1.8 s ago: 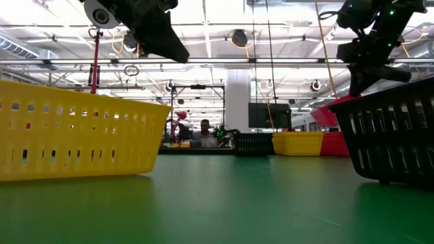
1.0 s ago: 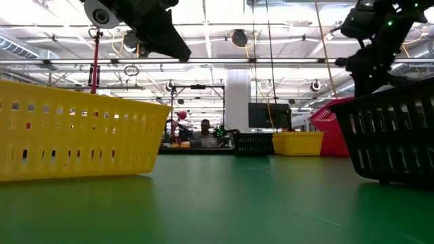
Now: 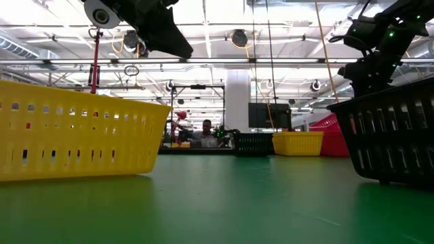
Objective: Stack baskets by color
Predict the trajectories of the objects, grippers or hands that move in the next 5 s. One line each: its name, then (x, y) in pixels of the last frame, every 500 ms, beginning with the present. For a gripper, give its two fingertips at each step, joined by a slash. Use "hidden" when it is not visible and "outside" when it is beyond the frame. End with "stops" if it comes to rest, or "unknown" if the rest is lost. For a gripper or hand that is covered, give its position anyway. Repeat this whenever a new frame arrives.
red plastic basket: (338, 125) (340, 129) (340, 129) (341, 129) (342, 131) (347, 140) stops
robot's left gripper: (192, 58)/(193, 54) (192, 58)/(193, 54) (192, 58)/(193, 54) (192, 57)/(193, 53) (192, 57)/(193, 53) (192, 57)/(193, 53) (196, 52)/(197, 48) stops
robot's right gripper: (354, 109)/(354, 108) (355, 110)/(354, 109) (360, 111)/(358, 110) (358, 107)/(358, 107) (360, 109)/(359, 108) (367, 113)/(362, 108) (355, 103)/(354, 103) (359, 120)/(359, 120) (360, 130)/(360, 130) (364, 128)/(364, 128) (361, 120)/(361, 120)

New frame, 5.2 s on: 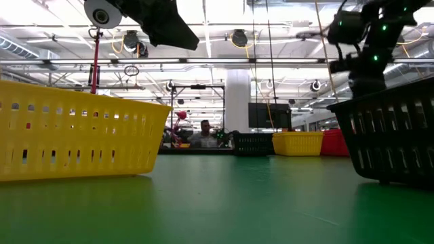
robot's left gripper: (198, 48)/(199, 44) (198, 48)/(199, 44) (198, 46)/(199, 41) (196, 34)/(196, 25) outside outside outside outside outside outside outside
robot's right gripper: (353, 111)/(353, 111) (319, 74)/(319, 74) (325, 46)/(325, 46) (339, 25)/(339, 25) (339, 29)/(339, 29) (337, 26)/(337, 26) (334, 21)/(334, 21) (336, 28)/(336, 28) (335, 28)/(335, 28) (335, 28)/(335, 28) (330, 17)/(330, 17)

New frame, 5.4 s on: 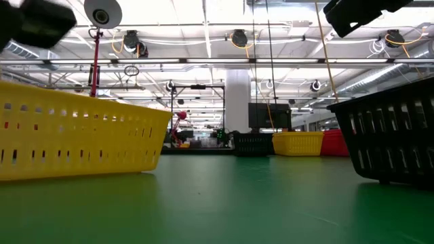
yellow plastic basket: (75, 134) (92, 110) (178, 74) (222, 51) (225, 48) (230, 59) (235, 73) (250, 75) (257, 60) stops
robot's left gripper: outside (8, 111)/(1, 112) (182, 72)/(182, 73) (230, 50)/(230, 50) (235, 42)/(235, 43) (239, 62)/(239, 62) (243, 72)/(243, 72) (257, 70)/(257, 70) (271, 52)/(271, 54) (268, 40)/(270, 46) outside
robot's right gripper: (330, 16)/(330, 16) (328, 13)/(328, 13) (287, 7)/(287, 7) (277, 24)/(277, 25) (281, 40)/(278, 41) (272, 58)/(269, 54) (268, 51)/(266, 44) (272, 57)/(268, 48) (273, 57)/(272, 55) (273, 56)/(273, 56) (274, 58)/(274, 58)

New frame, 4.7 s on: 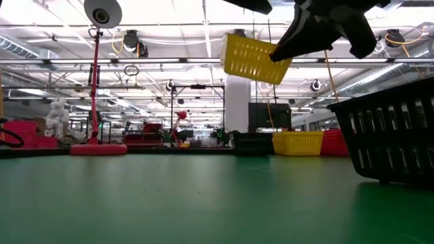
yellow plastic basket: (256, 59) (257, 62) (265, 55) (278, 49) (290, 46) (289, 52) (287, 68) (287, 83) (288, 97) (292, 115) (294, 123)
robot's left gripper: (265, 11)/(269, 14) outside (213, 35)/(216, 36) (207, 51)/(210, 50) (207, 52)/(209, 51) (208, 52)/(210, 50) (212, 47)/(214, 45) stops
robot's right gripper: (275, 60)/(274, 59) (275, 59)/(275, 59) (282, 56)/(282, 56) (307, 44)/(307, 44) (312, 38)/(312, 38) (308, 48)/(308, 48) (300, 58)/(300, 58) (301, 76)/(301, 76) (301, 87)/(301, 87) (303, 106)/(303, 106) (306, 114)/(305, 114)

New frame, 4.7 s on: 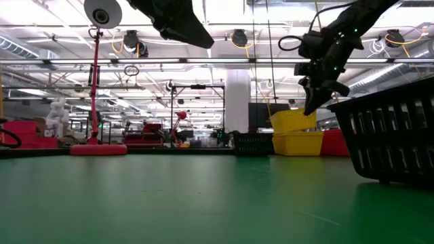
yellow plastic basket: (294, 122) (294, 123) (294, 124) (294, 125) (294, 125) (295, 131) (297, 137) (298, 141) stops
robot's left gripper: (212, 47)/(214, 45) (212, 47)/(214, 45) (212, 47)/(214, 45) (213, 47)/(214, 44) (213, 46)/(215, 44) (213, 46)/(215, 44) (213, 46)/(215, 44) (218, 38)/(220, 35) (219, 35)/(221, 32) (219, 18)/(219, 13) outside
robot's right gripper: (305, 111)/(305, 111) (306, 114)/(306, 114) (308, 110)/(307, 110) (305, 110)/(305, 110) (306, 116)/(305, 116) (312, 119)/(308, 117) (308, 116)/(304, 113) (305, 87)/(302, 85) (312, 59)/(307, 61) (336, 18)/(321, 31) (368, 14)/(343, 30)

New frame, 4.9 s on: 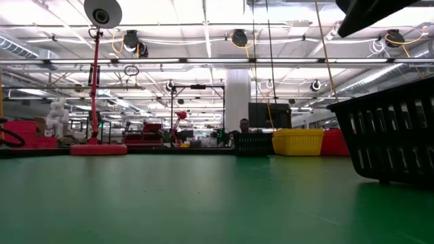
black plastic basket: (395, 134) (395, 134) (395, 134) (395, 134) (395, 134) (388, 136) (332, 102) (275, 67) (264, 71) (260, 77) (261, 77)
robot's left gripper: outside outside outside outside (405, 45)/(405, 58) (396, 104)/(392, 115) (349, 86)/(348, 88) (267, 47)/(267, 48) (259, 58)/(259, 59) stops
robot's right gripper: (360, 18)/(337, 32) (376, 7)/(347, 26) (380, 7)/(350, 27) (381, 10)/(350, 28) (381, 10)/(350, 28) (382, 12)/(351, 30) (379, 6)/(349, 26) outside/(316, 11) (295, 20)/(290, 23) (281, 56)/(277, 55) (277, 59)/(276, 59)

